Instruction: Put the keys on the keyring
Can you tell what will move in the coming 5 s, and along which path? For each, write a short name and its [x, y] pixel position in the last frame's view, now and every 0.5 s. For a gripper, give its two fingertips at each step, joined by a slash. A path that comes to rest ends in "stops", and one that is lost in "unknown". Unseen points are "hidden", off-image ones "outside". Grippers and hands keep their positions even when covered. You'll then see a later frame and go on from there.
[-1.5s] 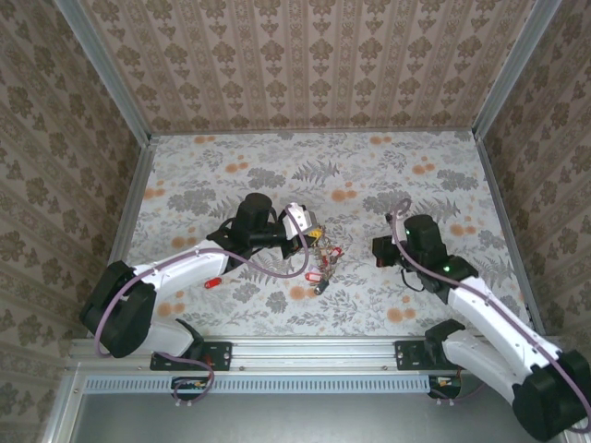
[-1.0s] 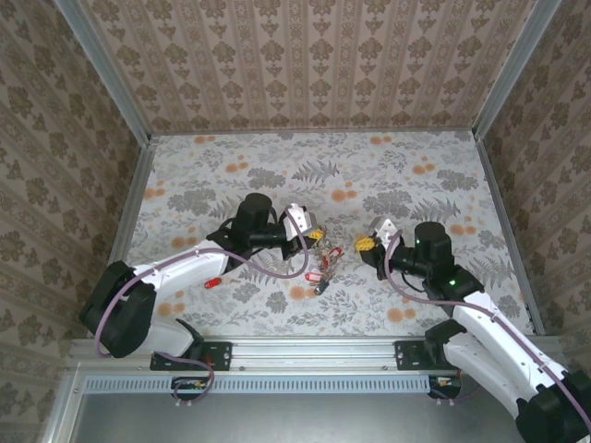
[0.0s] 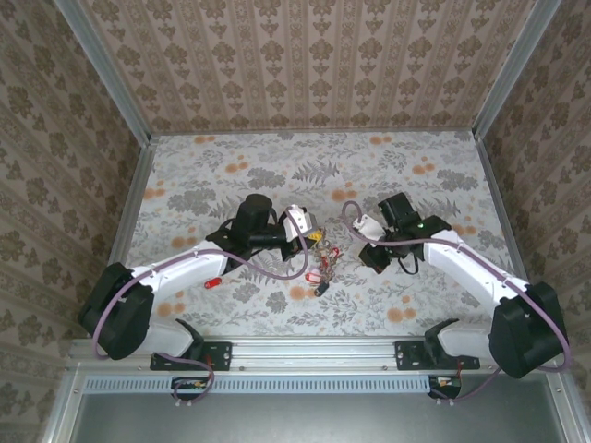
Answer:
robot's right gripper: [361, 258]/[362, 257] [357, 259]/[357, 259] [358, 250]/[359, 250] [349, 247]/[350, 246] [338, 239]/[338, 238] [330, 238]/[330, 237] [327, 232]/[328, 231] [331, 230]/[332, 230] [332, 231]/[333, 228] [339, 230]/[344, 223] [340, 234]/[343, 224]

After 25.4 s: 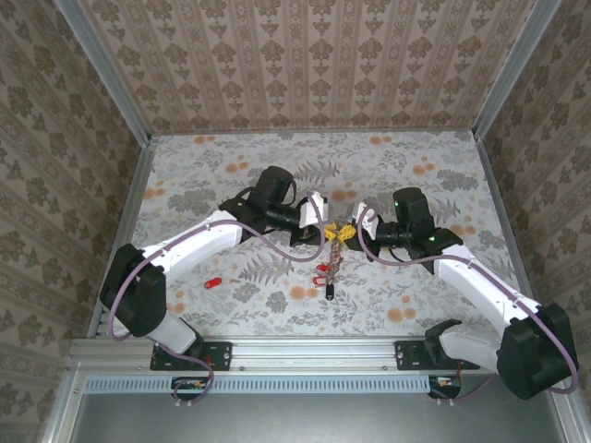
large metal keyring with tagged keys: [334, 256] [334, 256] [334, 256] [334, 254] [334, 254] [335, 254] [334, 254] [333, 254] [331, 256] [339, 265] [346, 266]
robot's left gripper: [334, 229]/[334, 237] [335, 234]/[335, 238] [335, 233]/[335, 233] [334, 227]/[334, 231] [336, 229]/[335, 235] [335, 235]/[335, 235] [336, 231]/[336, 231] [334, 232]/[334, 232] [329, 235]/[329, 235] [347, 238]/[347, 238] [367, 248]/[367, 248]
robot's right gripper: [338, 237]/[338, 236] [338, 237]/[338, 236] [338, 233]/[339, 230] [337, 229]/[337, 228] [338, 235]/[338, 234] [338, 235]/[338, 234] [340, 236]/[341, 231] [342, 234]/[342, 232] [348, 225]/[352, 219] [394, 206]/[408, 207] [408, 224]/[424, 231]

